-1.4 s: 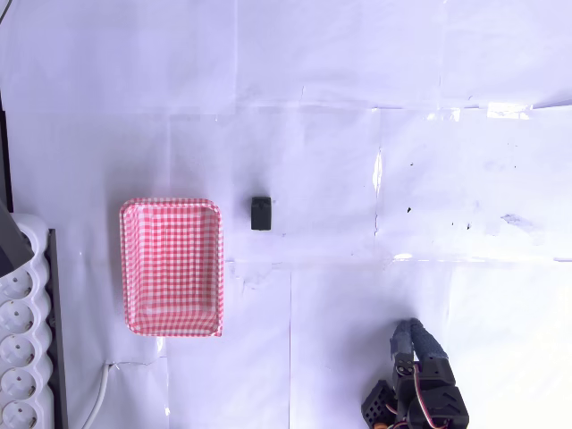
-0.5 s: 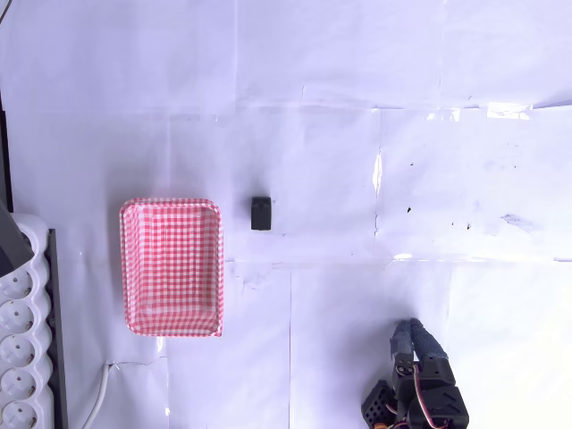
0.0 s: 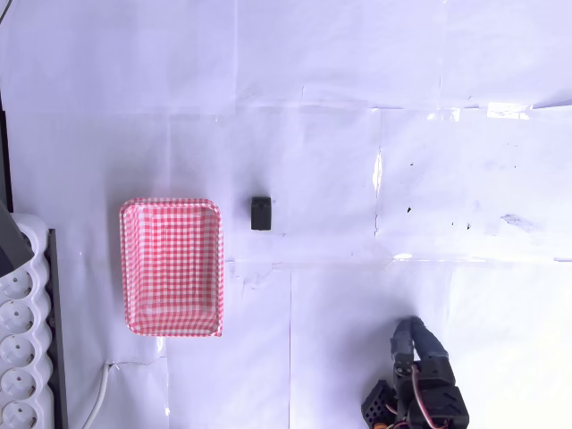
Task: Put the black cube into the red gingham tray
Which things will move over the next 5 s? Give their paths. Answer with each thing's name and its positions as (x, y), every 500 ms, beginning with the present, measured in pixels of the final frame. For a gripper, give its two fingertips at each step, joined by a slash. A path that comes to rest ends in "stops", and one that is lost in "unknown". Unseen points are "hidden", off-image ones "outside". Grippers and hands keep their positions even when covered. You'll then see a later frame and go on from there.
black cube: (261, 214) (261, 214) (261, 214) (261, 214) (261, 214) (261, 214) (261, 214) (261, 214) (261, 214) (266, 205) (269, 204)
robot gripper: (404, 319)/(415, 317) (359, 314)/(392, 292) (315, 309)/(369, 267) (280, 292)/(341, 239) (257, 272)/(314, 215) (239, 258)/(294, 198) (228, 249)/(281, 187) (221, 240)/(274, 178) (225, 223)/(278, 173) (236, 205)/(276, 175) (243, 201)/(277, 178)

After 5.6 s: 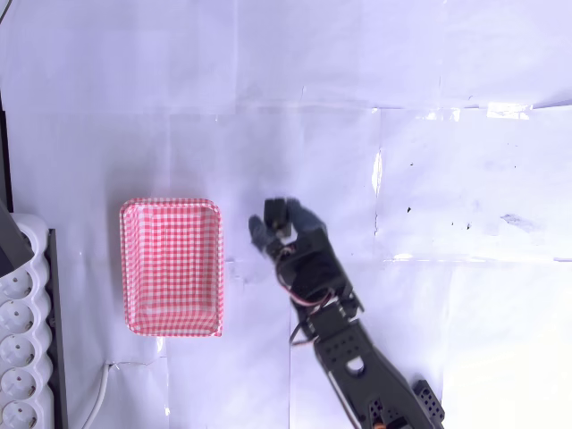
black cube: (277, 217) (200, 302) (176, 283) (164, 279) (159, 278) stops
robot gripper: (253, 217)/(290, 199) (175, 305)/(215, 277) (156, 290)/(191, 264) (154, 295)/(194, 257) (224, 293)/(257, 261) (343, 286)/(359, 271) (406, 297)/(418, 291) (410, 315)/(421, 310) stops

